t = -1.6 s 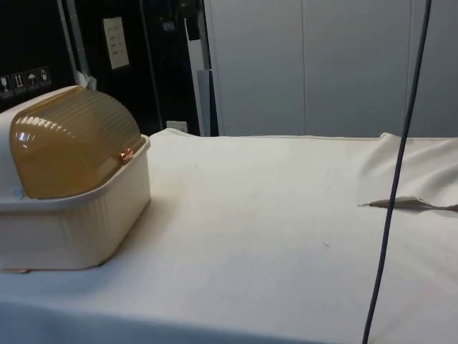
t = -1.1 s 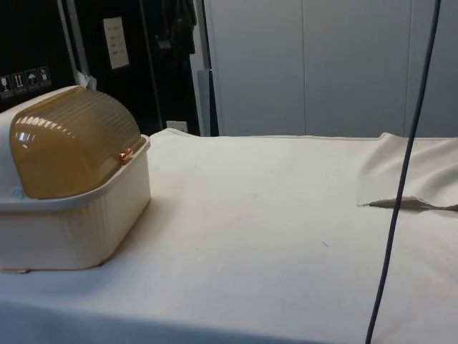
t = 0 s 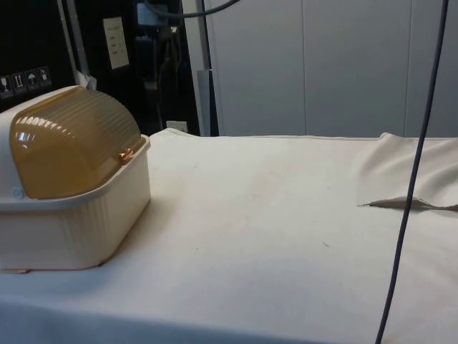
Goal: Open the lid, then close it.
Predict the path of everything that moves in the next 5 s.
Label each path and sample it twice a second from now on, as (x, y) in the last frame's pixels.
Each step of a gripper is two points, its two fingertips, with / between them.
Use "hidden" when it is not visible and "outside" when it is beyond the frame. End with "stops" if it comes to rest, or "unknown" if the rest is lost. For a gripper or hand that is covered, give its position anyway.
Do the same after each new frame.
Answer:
robot gripper: (154, 107)/(174, 93) (151, 117)/(170, 103) (148, 127)/(167, 114) (144, 137)/(163, 124) (139, 146)/(157, 132) (133, 156)/(152, 140) (134, 155)/(150, 140) (138, 155)/(146, 148) (140, 154)/(144, 151) (138, 155)/(142, 153) (135, 157)/(139, 154)

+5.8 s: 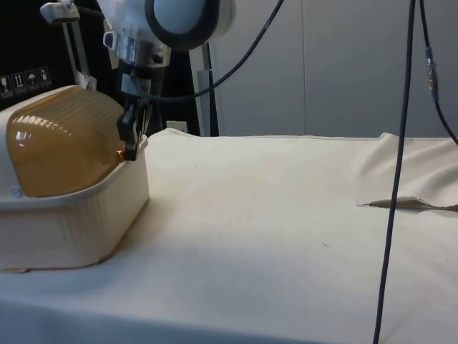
amber translucent lid: (69, 141) (64, 136) (59, 133) (54, 131) (47, 130) (42, 131) stops
robot gripper: (130, 160)/(134, 157) (123, 143)/(128, 141) (113, 126)/(117, 124) (96, 109)/(100, 107) (79, 96)/(83, 95) (63, 87)/(68, 85) (52, 67)/(57, 65) (44, 39)/(49, 38) (44, 28)/(49, 26) (45, 24)/(50, 23) (39, 27)/(44, 26)

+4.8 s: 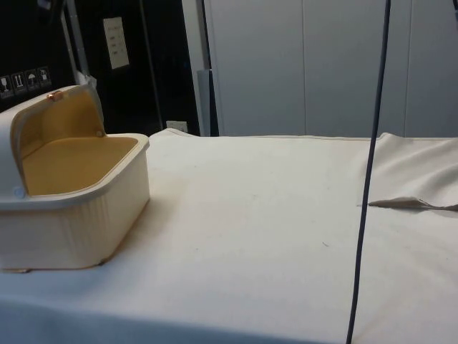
robot gripper: (44, 26)/(49, 24) (32, 29)/(37, 27) (24, 36)/(30, 35) (25, 49)/(31, 48) (30, 63)/(35, 61) (34, 80)/(40, 78) (38, 91)/(43, 88) (41, 94)/(46, 92) (46, 96)/(51, 94) (52, 97)/(57, 95) (61, 99)/(66, 97)

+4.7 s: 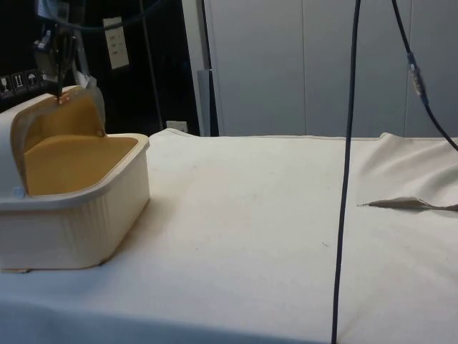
amber translucent lid: (43, 130) (48, 130) (53, 130) (57, 131) (65, 136) (71, 141) stops
robot gripper: (54, 97)/(59, 95) (66, 100)/(71, 98) (78, 103)/(83, 101) (91, 109)/(96, 107) (101, 122)/(106, 120) (109, 136)/(114, 133) (121, 147)/(126, 144) (131, 144)/(136, 141) (141, 140)/(146, 138) (151, 137)/(156, 135) (150, 134)/(157, 129)

